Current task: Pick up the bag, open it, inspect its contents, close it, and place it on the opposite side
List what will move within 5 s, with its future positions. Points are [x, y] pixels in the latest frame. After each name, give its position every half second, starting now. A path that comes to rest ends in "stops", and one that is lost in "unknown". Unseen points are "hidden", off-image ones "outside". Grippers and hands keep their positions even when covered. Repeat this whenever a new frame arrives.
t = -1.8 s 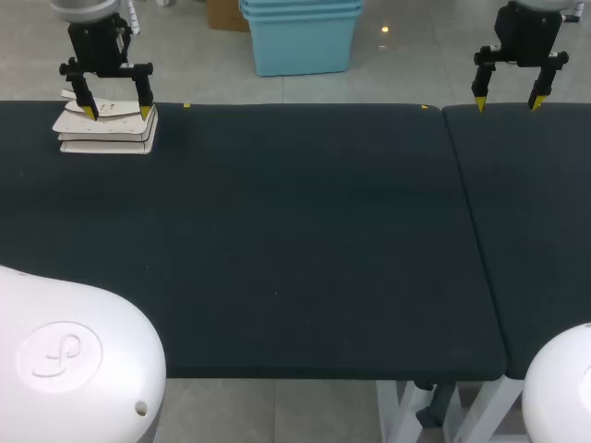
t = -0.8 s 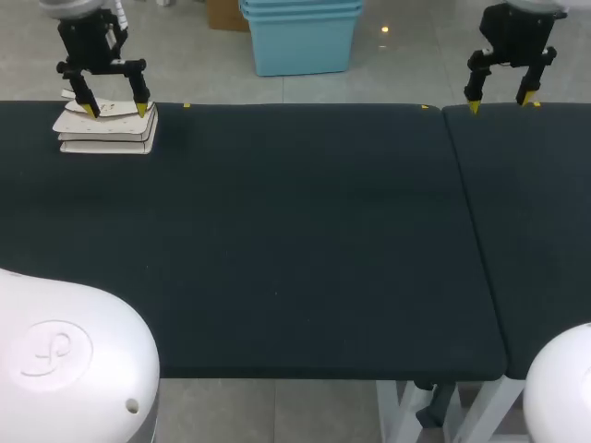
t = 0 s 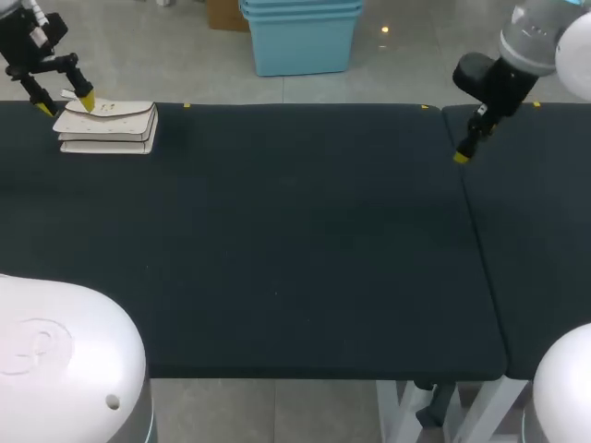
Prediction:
white handbag: [106, 126] [106, 126] [106, 126] [106, 126] [106, 126] [106, 126] [106, 126] [110, 127] [130, 141] [137, 145] [157, 157]
robot's left gripper: [69, 105] [52, 107] [40, 108] [30, 106] [29, 105] [46, 111] [59, 111] [67, 118] [86, 130] [95, 135] [107, 143]
robot's right gripper: [473, 143] [455, 159] [443, 164] [428, 177] stops

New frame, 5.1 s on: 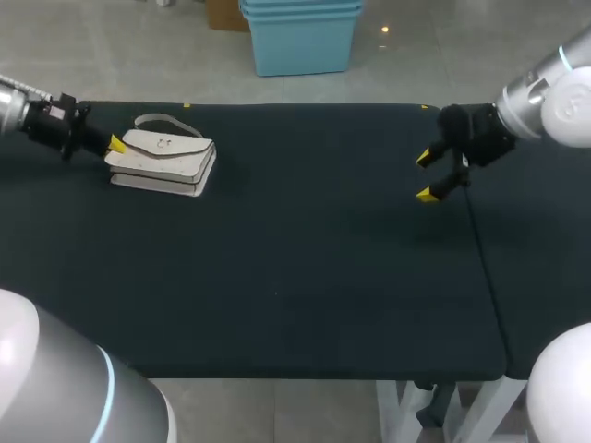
white handbag: [162, 160] [199, 169] [237, 182] [272, 190] [304, 184] [320, 181] [323, 186] [326, 190] stops
robot's left gripper: [117, 149] [155, 158] [199, 171] [226, 181] [259, 180] [275, 181] [274, 184] [283, 184] [273, 179] [246, 152] [237, 145]
robot's right gripper: [425, 177] [425, 177] [425, 177] [425, 177] [425, 177] [425, 177] [425, 177] [425, 177] [423, 168] [410, 168] [392, 177]

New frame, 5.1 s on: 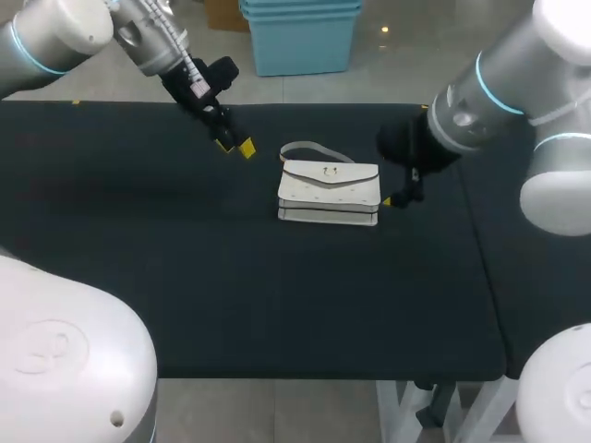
robot's left gripper: [237, 145] [241, 134] [252, 125] [258, 134] [260, 133] [265, 143] [271, 146] [279, 143] [293, 156] [303, 171] [310, 166]
robot's right gripper: [391, 177] [377, 179] [365, 198] [361, 198] [362, 198] [360, 196] [358, 199] stops

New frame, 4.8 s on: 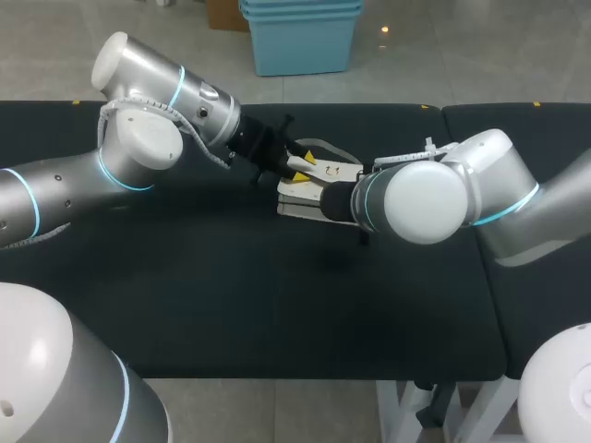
white handbag: [328, 187] [331, 185] [328, 183] [329, 183] [329, 183] [329, 183] [329, 182] [328, 180] [326, 179] [328, 175] [331, 163]
robot's left gripper: [307, 167] [312, 160] [309, 143] [309, 143] [314, 151] [322, 149] [323, 148] [323, 146] [322, 143] [324, 137] [324, 120]
robot's right gripper: [356, 200] [356, 200] [355, 200] [355, 201] [356, 201] [356, 201] [356, 201] [355, 201] [360, 192] [370, 167] [365, 144]

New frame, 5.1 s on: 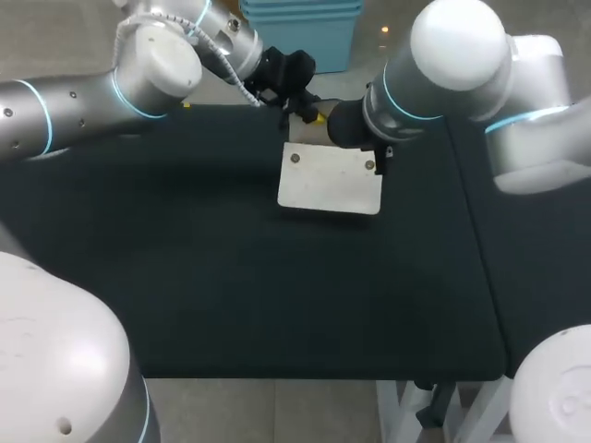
robot's left gripper: [323, 116] [320, 111] [319, 109] [318, 112] [318, 116] [316, 118] [317, 118] [316, 120] stops
robot's right gripper: [364, 140] [361, 131] [356, 136] [359, 150] [358, 161] [355, 156] [354, 168] [353, 169] [353, 169] [348, 165] [346, 166]

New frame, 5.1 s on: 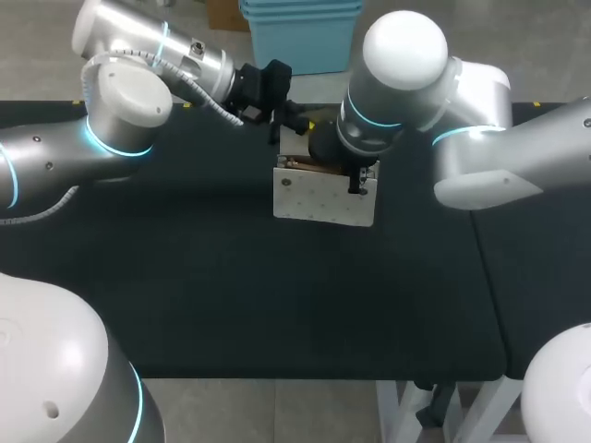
white handbag: [326, 169] [326, 171] [325, 171] [325, 171] [325, 171] [324, 169] [322, 174] [320, 180] [319, 184] [318, 187] [317, 190]
robot's left gripper: [316, 124] [316, 123] [312, 123] [313, 124] [312, 124] [315, 120] [310, 127] [311, 142] [311, 144] stops
robot's right gripper: [348, 167] [351, 176] [349, 180] [349, 180] [348, 177] [348, 160] [355, 181] [352, 205] [346, 210] [346, 221] [344, 221]

